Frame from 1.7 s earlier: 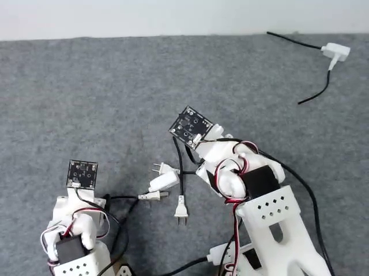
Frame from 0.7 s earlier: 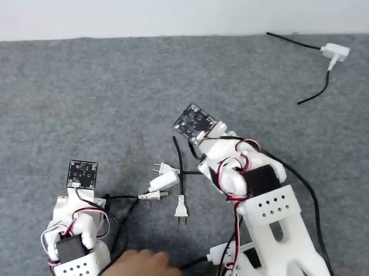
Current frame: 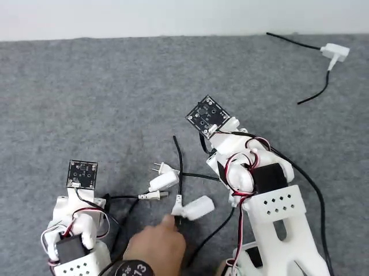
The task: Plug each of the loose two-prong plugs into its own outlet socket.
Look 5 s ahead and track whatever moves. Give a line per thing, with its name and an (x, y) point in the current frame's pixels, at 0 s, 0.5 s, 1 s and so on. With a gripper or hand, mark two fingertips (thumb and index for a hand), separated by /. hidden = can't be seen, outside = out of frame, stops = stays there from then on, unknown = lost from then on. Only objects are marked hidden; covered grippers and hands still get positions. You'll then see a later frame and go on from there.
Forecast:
white two-prong plug with black cord: (228, 159) (227, 164) (227, 168) (214, 182) (205, 191) (203, 196) (200, 200) (202, 200) stops
right gripper: (227, 164)/(233, 155) (226, 168)/(233, 160) (226, 172)/(232, 164) (214, 187)/(219, 178) (205, 197)/(210, 187) (202, 201)/(208, 191) (199, 205)/(205, 195) (202, 205)/(207, 196) stops
human hand: (180, 233)/(170, 216) (178, 237)/(170, 224) (176, 240)/(171, 233) outside outside outside outside outside outside outside outside

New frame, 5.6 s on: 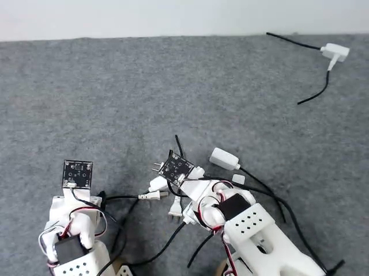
white outlet socket with black cord: (196, 211) (198, 210) (199, 209) (200, 208) (200, 207) (199, 206) (194, 203) (189, 203) (188, 207) (187, 210) (183, 211)
white two-prong plug with black cord: (203, 197) (205, 198) (207, 199) (208, 199) (206, 197) (205, 194) (193, 193) (183, 192) (182, 193) (183, 195) (183, 198)
right gripper: (203, 202)/(208, 193) (205, 203)/(210, 194) (206, 204)/(211, 195) (207, 204)/(212, 195) (206, 202)/(211, 193) (205, 200)/(209, 190) (194, 198)/(197, 189) (186, 198)/(186, 187) (187, 199)/(185, 188) (187, 201)/(185, 191) (187, 204)/(185, 193)

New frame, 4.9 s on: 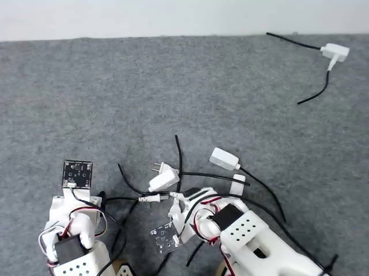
white outlet socket with black cord: (184, 210) (179, 214) (194, 215) (199, 215) (199, 216) (198, 218) (195, 220) (194, 222) (199, 225) (212, 194) (256, 175)
white two-prong plug with black cord: (183, 198) (184, 197) (187, 194) (187, 193) (189, 195) (192, 197) (192, 201) (193, 205) (199, 209) (217, 178) (260, 156)
white outlet socket with black cord: (164, 181) (165, 179) (167, 176) (168, 175) (168, 175) (168, 175) (168, 175) (168, 175) (169, 176) (173, 173) (174, 172)
right gripper: (187, 204)/(185, 193) (187, 204)/(186, 194) (189, 200)/(190, 190) (190, 200)/(191, 189) (192, 204)/(194, 186) (196, 211)/(198, 183) (195, 217)/(199, 191) (195, 221)/(200, 199) (199, 221)/(203, 203) (214, 191)/(218, 175) (255, 170)/(263, 156)

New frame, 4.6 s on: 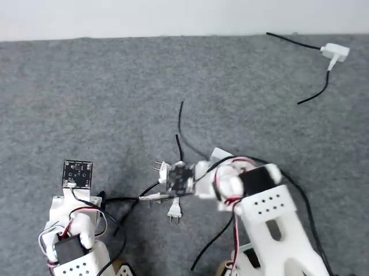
white outlet socket with black cord: (214, 186) (266, 172) (277, 141) (308, 110) (307, 96) (306, 83) (316, 76) stops
white two-prong plug with black cord: (221, 170) (269, 152) (289, 126) (325, 100) (321, 88) (317, 75) (328, 68) stops
left gripper: (77, 194)/(103, 191) (77, 194)/(103, 191) (77, 194)/(103, 191) (77, 194)/(103, 191) (77, 194)/(103, 191) (77, 194)/(103, 191) (77, 194)/(103, 191) (77, 194)/(103, 191) (71, 186)/(98, 182) (52, 167)/(82, 163) (21, 160)/(52, 155)
right gripper: (218, 183)/(222, 168) (264, 167)/(273, 154) (280, 136)/(290, 127) (314, 108)/(324, 101) (311, 95)/(321, 90) (308, 83)/(319, 79) (316, 78)/(333, 71) (333, 80)/(349, 78) (333, 74)/(351, 73) (333, 54)/(351, 54) (326, 46)/(343, 44)

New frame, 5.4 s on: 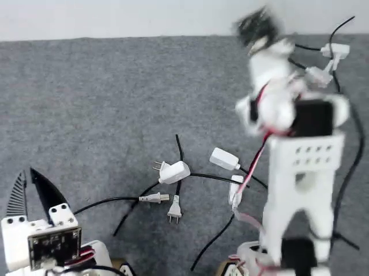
left gripper: (24, 170)/(31, 168) (89, 151)/(97, 152) (120, 163)/(139, 169) (120, 163)/(144, 172) (122, 164)/(144, 174) (122, 165)/(140, 174) (122, 166)/(141, 175) (123, 167)/(146, 179) (123, 167)/(150, 182) stops
right gripper: (266, 78)/(283, 70) (235, 170)/(250, 161) (222, 181)/(242, 164) (224, 177)/(247, 161) (220, 178)/(241, 162) (221, 178)/(238, 167) (222, 179)/(240, 169) (222, 183)/(248, 167) (223, 184)/(253, 161) (225, 179)/(253, 152) (224, 189)/(251, 174)

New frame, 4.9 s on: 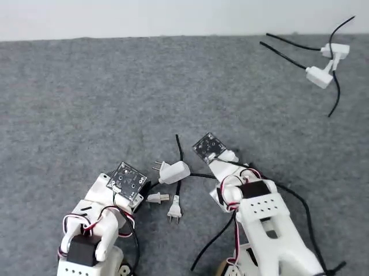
white outlet socket with black cord: (174, 172) (174, 172) (173, 174) (169, 172) (154, 169) (150, 170) (148, 168) stops
right gripper: (224, 189)/(251, 172) (225, 193)/(250, 178) (226, 195)/(244, 185) (226, 184)/(240, 176) (229, 159)/(242, 151) (222, 174)/(234, 165) (208, 207)/(219, 196) (211, 208)/(222, 198) (219, 201)/(230, 192) (226, 194)/(239, 186) (214, 205)/(226, 194)

